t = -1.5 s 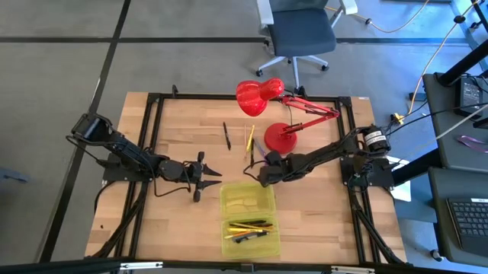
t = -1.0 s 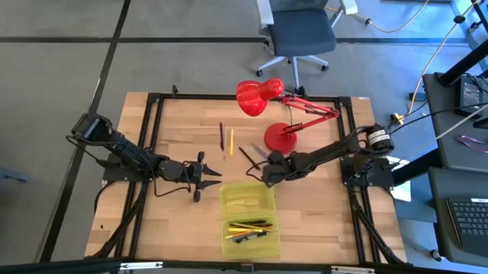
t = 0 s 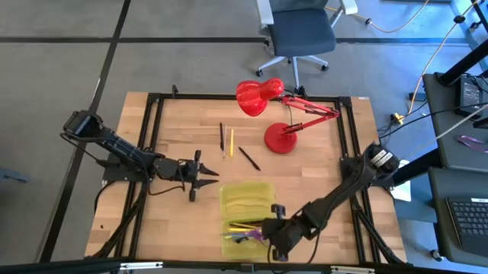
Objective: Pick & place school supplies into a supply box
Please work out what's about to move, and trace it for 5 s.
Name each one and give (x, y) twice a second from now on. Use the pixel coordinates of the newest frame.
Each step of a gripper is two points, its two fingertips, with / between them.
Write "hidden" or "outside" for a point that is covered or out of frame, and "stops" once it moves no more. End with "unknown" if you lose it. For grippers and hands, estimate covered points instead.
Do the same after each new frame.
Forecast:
purple scissors: (250, 234) (252, 232) (254, 229) (254, 227) (254, 224) (255, 225) (256, 226) (257, 228) stops
yellow-green plastic supply box: (249, 220) (253, 218) (256, 215) stops
robot's left gripper: (219, 176)/(219, 181) (218, 175)/(218, 180) (218, 175)/(218, 180) (218, 175)/(218, 180) (218, 176)/(218, 181) (218, 176)/(217, 181) (218, 177)/(217, 181) (218, 177)/(217, 181) (218, 176)/(217, 182) (218, 165)/(218, 178) (214, 131)/(220, 139)
robot's right gripper: (264, 237)/(264, 233) (265, 239)/(265, 236) (267, 238)/(268, 234) (266, 237)/(268, 233) (264, 236)/(266, 233) (266, 237)/(268, 235) (264, 238)/(266, 236) (265, 239)/(269, 234) (272, 233)/(277, 225) (285, 210)/(288, 202) (287, 191)/(291, 185)

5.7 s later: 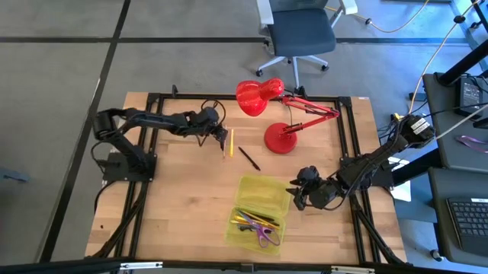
black pen with grip: (222, 136) (222, 136) hidden hidden hidden hidden hidden hidden hidden hidden (252, 235)
robot's left gripper: (216, 126)/(222, 130) (215, 130)/(221, 134) (213, 137)/(214, 138) (210, 145)/(210, 145) (209, 149)/(209, 150) (216, 155)/(217, 156) (245, 191)/(245, 191) (264, 230)/(264, 231) (261, 228)/(261, 230) (260, 228)/(261, 230) (251, 211)/(252, 217)

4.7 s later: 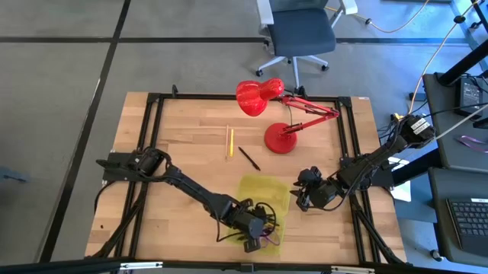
robot's left gripper: (260, 227)/(261, 231) (244, 182)/(247, 189) (230, 159)/(234, 165) (223, 157)/(227, 160) (226, 150)/(231, 153) (224, 148)/(232, 152) (220, 149)/(228, 151) (221, 151)/(229, 154) (221, 153)/(226, 154) (221, 156)/(223, 157) (221, 158)/(221, 158)

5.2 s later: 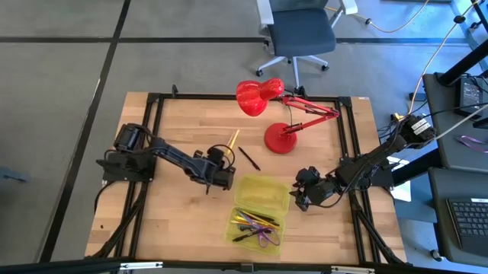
light wooden pencil: (226, 146) (238, 174) (252, 218) (255, 229) stops
robot's left gripper: (220, 158)/(220, 158) (228, 166)/(228, 166) (237, 221)/(237, 222) (238, 230)/(238, 230) (238, 230)/(238, 231) (240, 225)/(240, 229) (229, 190)/(229, 194) (226, 165)/(227, 169) stops
robot's right gripper: (290, 193)/(293, 186) (290, 193)/(293, 186) (293, 192)/(296, 186) (292, 192)/(295, 186) (292, 192)/(295, 186) (289, 193)/(292, 186) (269, 174)/(272, 166) (258, 165)/(261, 159) (252, 165)/(256, 159) (255, 167)/(258, 162) (257, 167)/(258, 166)

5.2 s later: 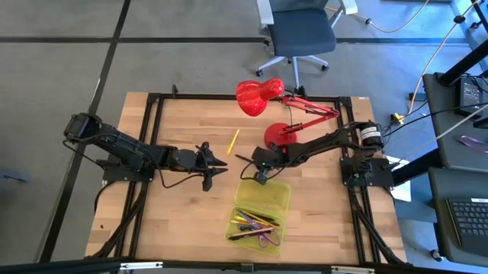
slim black pen: (249, 161) (254, 195) (256, 220) (257, 232) stops
yellow pen: (233, 142) (233, 142) (233, 142) (233, 142) (233, 142) (233, 142) (233, 142) (233, 142) (233, 142) (235, 143) (244, 155)
robot's left gripper: (228, 165)/(228, 169) (227, 166)/(227, 170) (227, 166)/(227, 170) (227, 166)/(227, 170) (227, 165)/(228, 169) (227, 164)/(228, 173) (225, 141)/(231, 147) (232, 142)/(238, 147) (226, 146)/(232, 151) (228, 149)/(230, 151) (235, 153)/(236, 154)
robot's right gripper: (258, 167)/(258, 165) (261, 181)/(261, 180) (267, 229)/(267, 227) (268, 230)/(267, 228) (270, 233)/(268, 227) (279, 225)/(277, 216) (288, 204)/(287, 195) stops

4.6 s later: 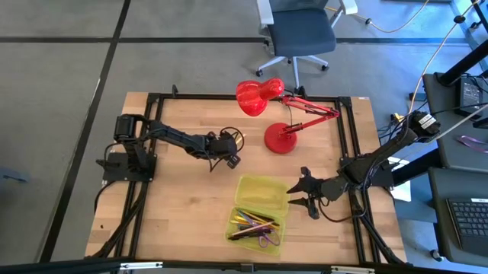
yellow pen: (235, 143) (246, 158) (250, 173) stops
robot's left gripper: (228, 149)/(230, 151) (239, 158)/(239, 159) (244, 177)/(244, 177) (244, 173)/(244, 173) (242, 171)/(243, 179) (235, 167)/(235, 175) (235, 165)/(235, 173) (237, 168)/(236, 176) (239, 171)/(238, 179) (238, 172)/(238, 175) (233, 170)/(233, 172)

